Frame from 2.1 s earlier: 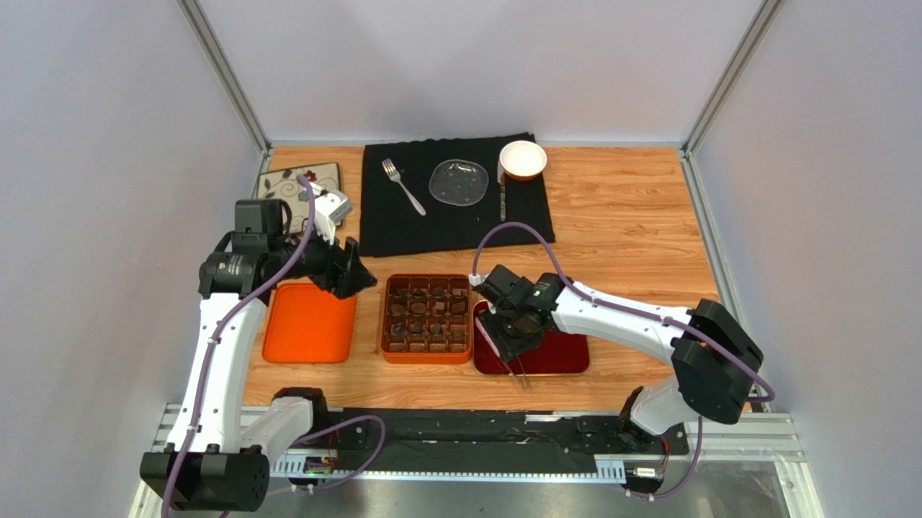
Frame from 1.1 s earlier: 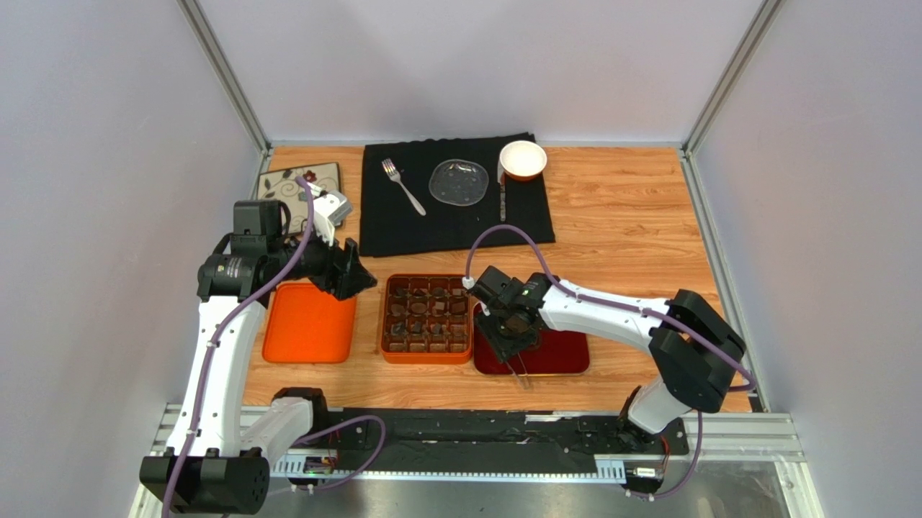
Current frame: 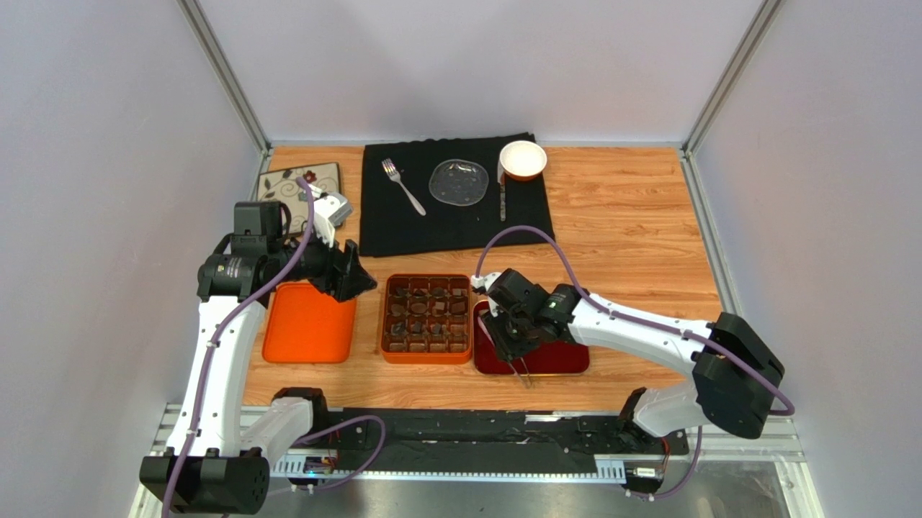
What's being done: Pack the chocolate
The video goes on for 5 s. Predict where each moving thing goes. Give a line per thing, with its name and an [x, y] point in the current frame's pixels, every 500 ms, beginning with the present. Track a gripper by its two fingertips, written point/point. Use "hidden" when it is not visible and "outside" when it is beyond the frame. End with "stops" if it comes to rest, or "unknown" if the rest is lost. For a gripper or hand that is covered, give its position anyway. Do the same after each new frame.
robot's right gripper: [499, 357]/[506, 352] [502, 364]/[507, 360] [495, 357]/[498, 354] [477, 353]/[500, 336] [487, 342]/[523, 322] [488, 346]/[524, 328] [482, 342]/[512, 326] [482, 339]/[507, 327] [485, 337]/[502, 329] [487, 336]/[500, 330] [491, 329]/[502, 324]

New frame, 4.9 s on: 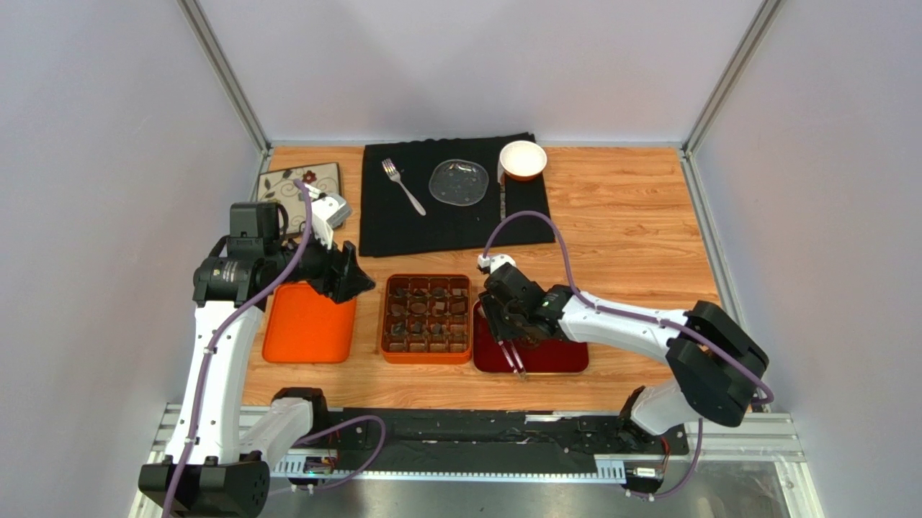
robot's left gripper: [355, 265]/[375, 282] [355, 265]/[375, 282] [355, 265]/[375, 282] [355, 265]/[375, 282] [355, 265]/[375, 282] [355, 265]/[375, 282] [355, 267]/[375, 284] [355, 270]/[374, 286] [355, 269]/[374, 286] [356, 270]/[374, 286] [402, 253]/[416, 268]

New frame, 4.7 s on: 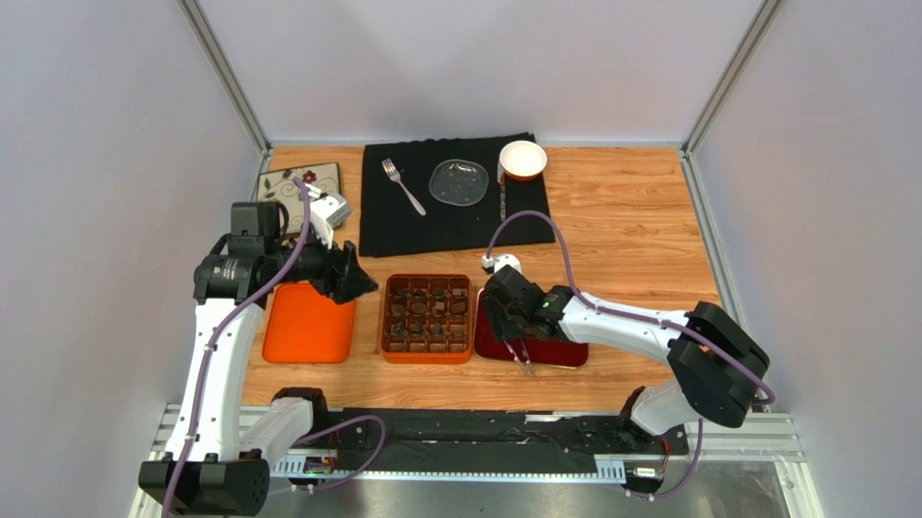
robot's left gripper: [360, 267]/[378, 283] [430, 249]/[443, 264] [468, 221]/[481, 232] [442, 221]/[456, 231] [431, 228]/[444, 239] [426, 233]/[439, 244] [423, 235]/[436, 245] stops
robot's right gripper: [495, 330]/[514, 322] [498, 331]/[519, 323] [503, 330]/[518, 323] [487, 334]/[497, 328] [486, 328]/[494, 322] [490, 325]/[493, 323] [489, 318]/[491, 317] [501, 314]/[502, 314] [513, 316]/[514, 315] [501, 312]/[514, 309] [515, 332]/[556, 325]

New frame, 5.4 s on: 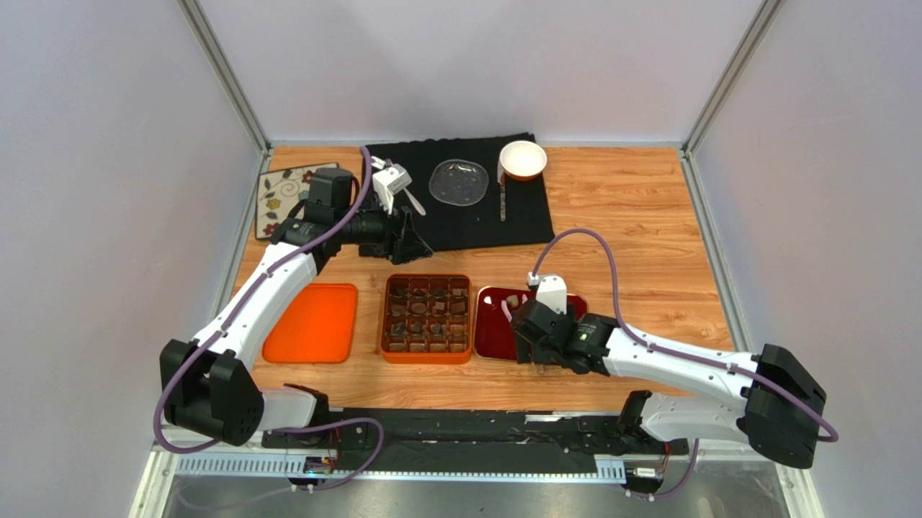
robot's left gripper: [421, 240]/[433, 251] [420, 241]/[433, 252] [421, 242]/[433, 253] [420, 243]/[432, 255] [419, 244]/[431, 256] [419, 245]/[431, 256] [418, 245]/[430, 256] [418, 247]/[430, 258] [418, 248]/[429, 259] [426, 245]/[438, 256] [460, 224]/[474, 232]
robot's right gripper: [522, 348]/[553, 344] [519, 353]/[538, 351] [508, 346]/[525, 346] [500, 334]/[535, 335] [501, 316]/[531, 317] [498, 316]/[525, 317] [501, 316]/[521, 317] [504, 317]/[516, 317] [505, 316]/[515, 316] [510, 313]/[521, 313] [498, 313]/[518, 312]

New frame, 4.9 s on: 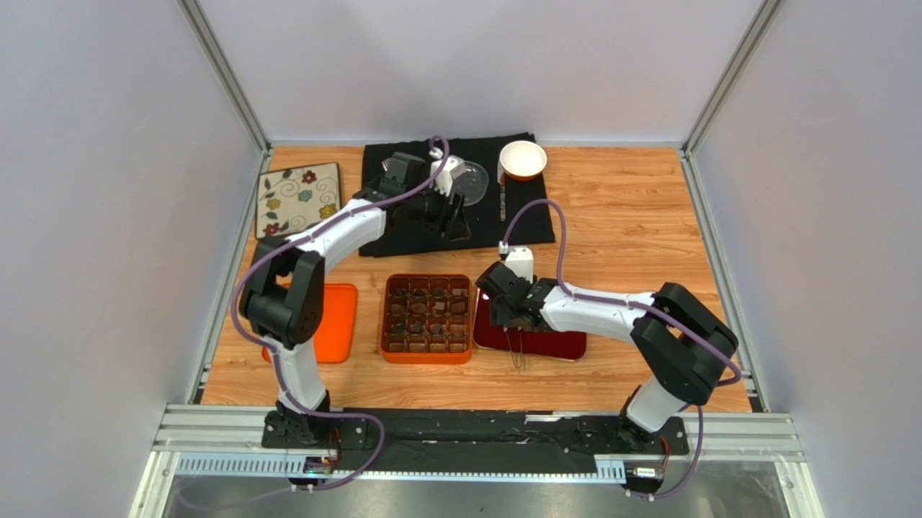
robot's left gripper: [458, 227]/[472, 235] [477, 228]/[491, 237] [487, 246]/[499, 257] [484, 250]/[496, 263] [484, 264]/[494, 276] [480, 275]/[490, 287] [481, 276]/[490, 288] [479, 278]/[488, 289] [469, 262]/[479, 273] [455, 249]/[466, 259] [436, 256]/[447, 266]
robot's right gripper: [499, 314]/[519, 313] [493, 308]/[519, 307] [505, 306]/[528, 305] [504, 307]/[525, 306] [503, 306]/[524, 305] [505, 309]/[526, 308] [507, 310]/[526, 309] [510, 310]/[524, 309] [513, 311]/[525, 311] [510, 323]/[537, 321] [511, 323]/[539, 320]

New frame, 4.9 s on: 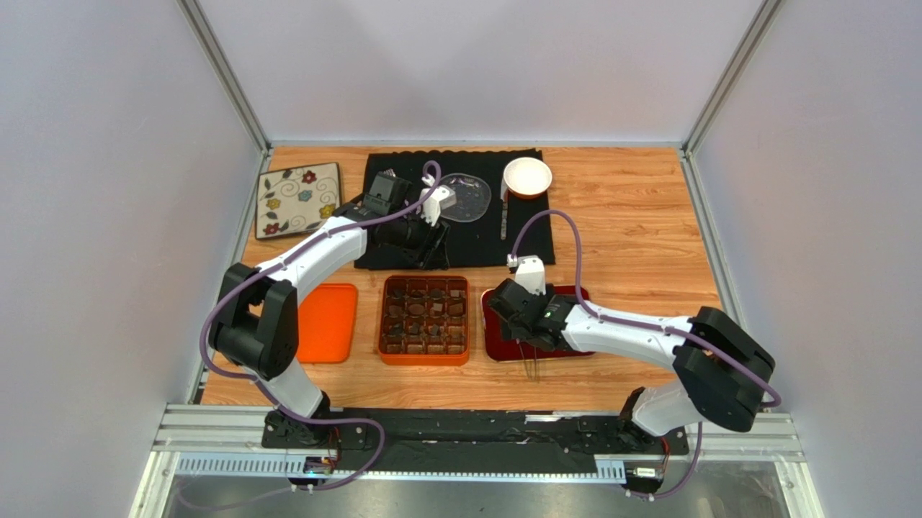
robot's left gripper: [438, 257]/[449, 266] [436, 257]/[447, 266] [435, 257]/[446, 266] [434, 259]/[445, 268] [434, 261]/[444, 269] [433, 265]/[442, 274] [427, 262]/[437, 271] [391, 266]/[405, 275] [351, 281]/[363, 289] [335, 273]/[342, 279] [337, 283]/[342, 288]
robot's right gripper: [510, 324]/[538, 321] [514, 324]/[540, 320] [512, 321]/[536, 318] [513, 320]/[531, 318] [513, 319]/[527, 317] [516, 316]/[523, 315] [521, 299]/[527, 299] [529, 313]/[543, 312] [524, 290]/[557, 287] [536, 302]/[566, 300] [533, 306]/[563, 303]

